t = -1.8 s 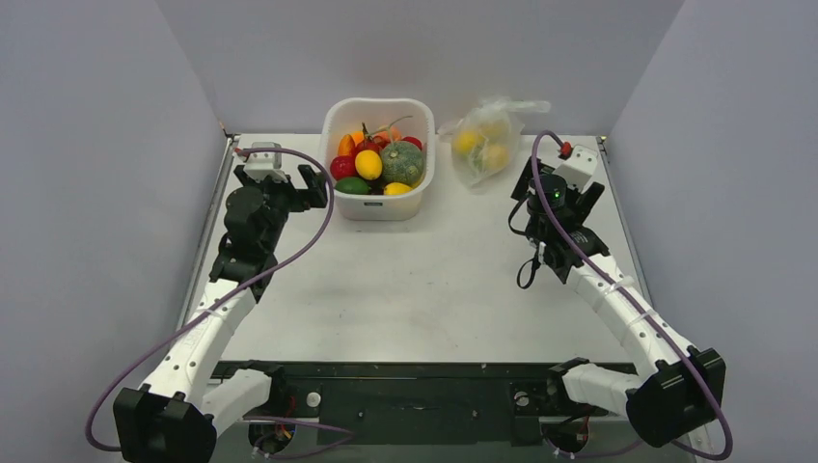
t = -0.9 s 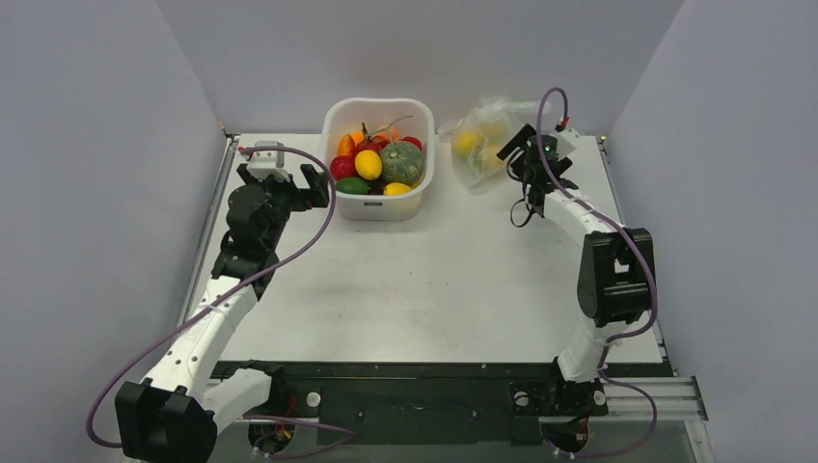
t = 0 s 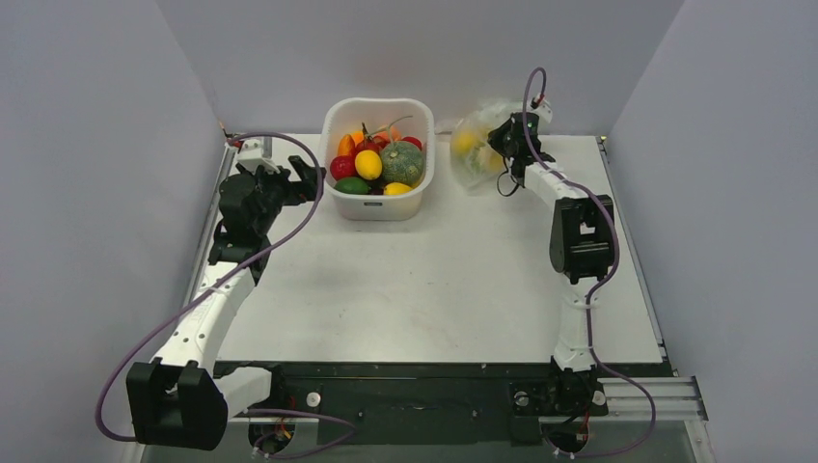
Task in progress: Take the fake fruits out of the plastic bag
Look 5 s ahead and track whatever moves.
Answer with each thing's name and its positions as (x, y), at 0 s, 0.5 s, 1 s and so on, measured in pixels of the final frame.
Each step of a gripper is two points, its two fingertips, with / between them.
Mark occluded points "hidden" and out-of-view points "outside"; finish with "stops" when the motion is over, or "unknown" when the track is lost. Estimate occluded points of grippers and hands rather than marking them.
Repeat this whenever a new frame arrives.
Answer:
translucent plastic bag of fake fruits: (484, 146) (465, 218) (416, 297) (402, 310) (402, 311) (404, 312) (405, 312) (407, 313) (410, 313) (417, 302) (417, 300)
robot's left gripper: (288, 169)/(323, 167) (298, 167)/(332, 167) (360, 186)/(393, 202) (381, 208)/(411, 230) (370, 276)/(398, 279) (390, 300)/(413, 304) (373, 294)/(404, 299) (386, 303)/(399, 305) (396, 302)/(399, 303) (388, 298)/(390, 298) (375, 288)/(389, 288)
robot's right gripper: (490, 135)/(492, 137) (475, 223)/(477, 224) (417, 310)/(426, 308) (443, 285)/(471, 277) (423, 279)/(453, 270) (417, 279)/(445, 270) (410, 286)/(437, 276) (402, 281)/(430, 275) (401, 282)/(419, 278) (445, 246)/(448, 247) (452, 246)/(455, 246)

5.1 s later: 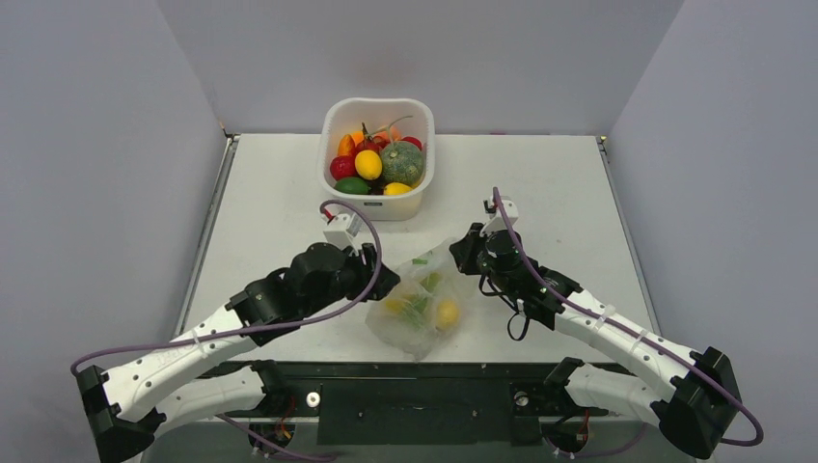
translucent plastic bag of fake fruits: (417, 301) (417, 303) (428, 309) (425, 306) (424, 304) (427, 305) (414, 281) (387, 245) (402, 243) stops
robot's left gripper: (382, 275)/(397, 276) (396, 266)/(413, 270) (398, 286)/(400, 286) (374, 284)/(376, 284) (377, 283)/(380, 283) (385, 287)/(388, 287) (357, 261)/(359, 261) (327, 231)/(332, 231) (318, 275)/(349, 274) (348, 208)/(383, 207) (390, 178)/(425, 184)
robot's right gripper: (451, 247)/(454, 247) (449, 249)/(452, 249) (455, 251)/(458, 251) (475, 244)/(482, 244) (436, 270)/(458, 263) (427, 258)/(445, 261) (459, 217)/(460, 218) (448, 201)/(449, 202) (452, 263)/(454, 263) (445, 271)/(447, 271) (445, 271)/(447, 271)

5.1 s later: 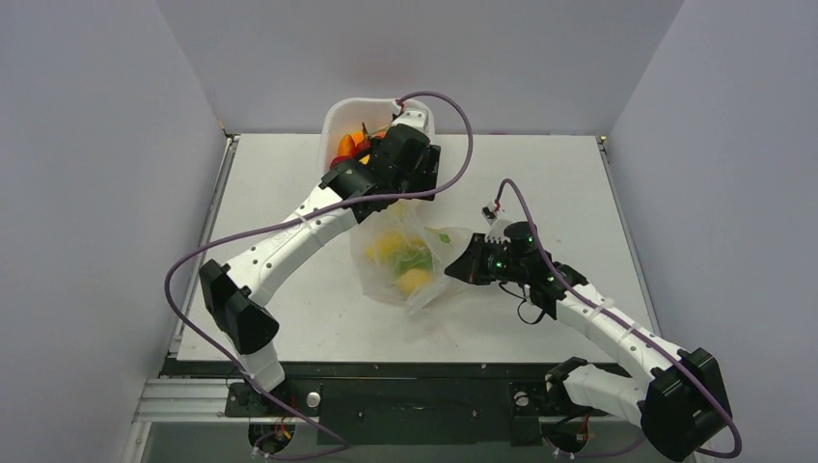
translucent plastic bag of fake fruits: (404, 249) (404, 254) (403, 265) (404, 266) (403, 265) (403, 266) (403, 266) (398, 258) (385, 221) (391, 249) (394, 259)
robot's left gripper: (393, 177)/(427, 183) (402, 179)/(405, 179) (365, 211)/(368, 211) (370, 219)/(372, 219) (365, 222)/(382, 221) (362, 203)/(392, 204) (367, 186)/(399, 189) (366, 168)/(369, 168) (317, 142)/(319, 142) (341, 238)/(342, 238) (340, 244)/(342, 244)
robot's right gripper: (445, 271)/(447, 271) (443, 272)/(445, 272) (453, 260)/(475, 255) (440, 289)/(471, 277) (438, 279)/(444, 278) (438, 278)/(442, 277) (439, 276)/(442, 275) (447, 245)/(450, 244) (464, 163)/(467, 163) (473, 221)/(477, 221) (473, 213)/(505, 206)

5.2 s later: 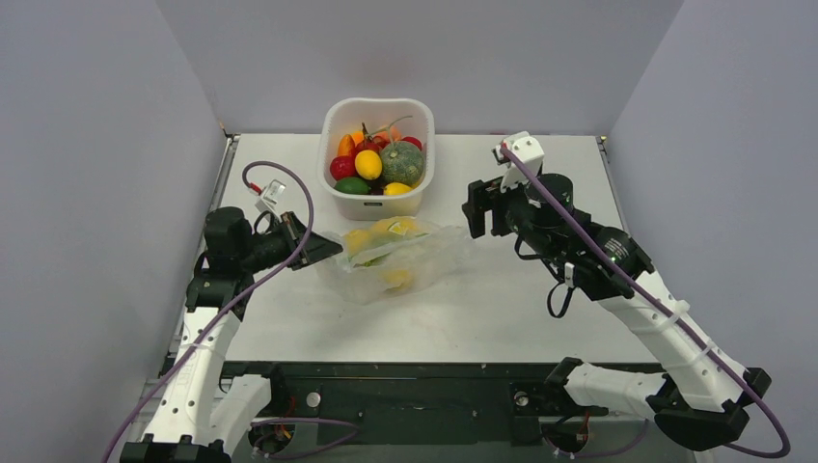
translucent plastic bag of fake fruits: (394, 260) (383, 261) (381, 260) (383, 255) (393, 255) (400, 256) (396, 253) (386, 244) (387, 240) stops
robot's left gripper: (340, 246)/(341, 245) (337, 250)/(339, 250) (336, 251)/(337, 251) (310, 244)/(331, 242) (324, 276)/(340, 268) (352, 286)/(374, 281) (362, 270)/(387, 263) (370, 261)/(396, 261) (376, 258)/(400, 257) (387, 259)/(405, 256) (347, 235)/(375, 233)
robot's right gripper: (462, 206)/(498, 192) (390, 246)/(411, 218) (390, 251)/(404, 228) (403, 224)/(406, 222) (406, 210)/(409, 210) (378, 200)/(381, 200) (381, 209)/(393, 208) (419, 241)/(457, 232) (393, 281)/(429, 266) (383, 296)/(423, 275) (399, 265)/(441, 245)

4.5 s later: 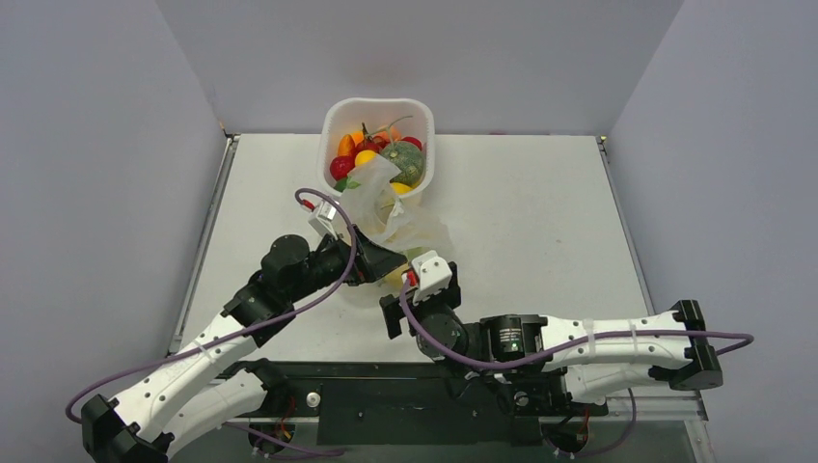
translucent plastic bag of fake fruits: (389, 237) (383, 235) (380, 234) (383, 233) (386, 233) (384, 239) (383, 240) (385, 222) (388, 217) (388, 239) (387, 258)
robot's left gripper: (387, 259)/(405, 257) (349, 236)/(377, 234) (245, 261)/(281, 253) (242, 271)/(279, 263) (318, 237)/(352, 234) (334, 192)/(372, 192) (355, 164)/(394, 168) (342, 150)/(345, 150) (299, 113)/(299, 112) (323, 224)/(323, 224) (329, 261)/(330, 261)
robot's right gripper: (383, 296)/(422, 276) (399, 265)/(441, 245) (357, 259)/(392, 230) (377, 224)/(380, 222) (422, 201)/(425, 199) (411, 223)/(414, 222) (412, 224)/(415, 223) (435, 213)/(438, 212) (499, 136)/(501, 138) (482, 221)/(485, 222) (481, 220)/(505, 222)

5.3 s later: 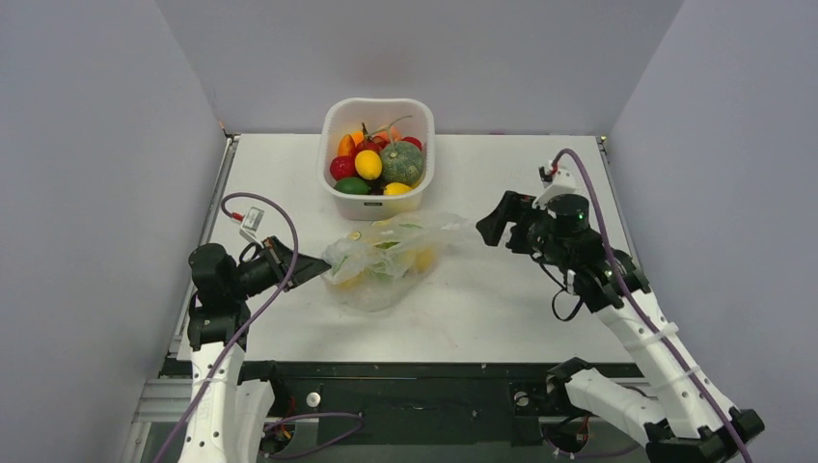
translucent plastic bag of fake fruits: (387, 258) (384, 260) (384, 260) (380, 261) (376, 263) (374, 265) (372, 266) (371, 265) stops
robot's left gripper: (329, 262)/(330, 262) (327, 263)/(328, 263) (327, 267)/(328, 267) (320, 280)/(321, 279) (311, 276)/(312, 276) (313, 273)/(315, 273) (315, 274)/(317, 274) (317, 270)/(318, 270) stops
robot's right gripper: (477, 224)/(508, 229) (423, 247)/(448, 259) (467, 206)/(470, 207) (431, 191)/(456, 189) (377, 278)/(400, 279) (378, 232)/(398, 244) (383, 227)/(406, 236) (379, 253)/(395, 258) (386, 242)/(405, 254) (389, 227)/(409, 242) (368, 236)/(389, 249)

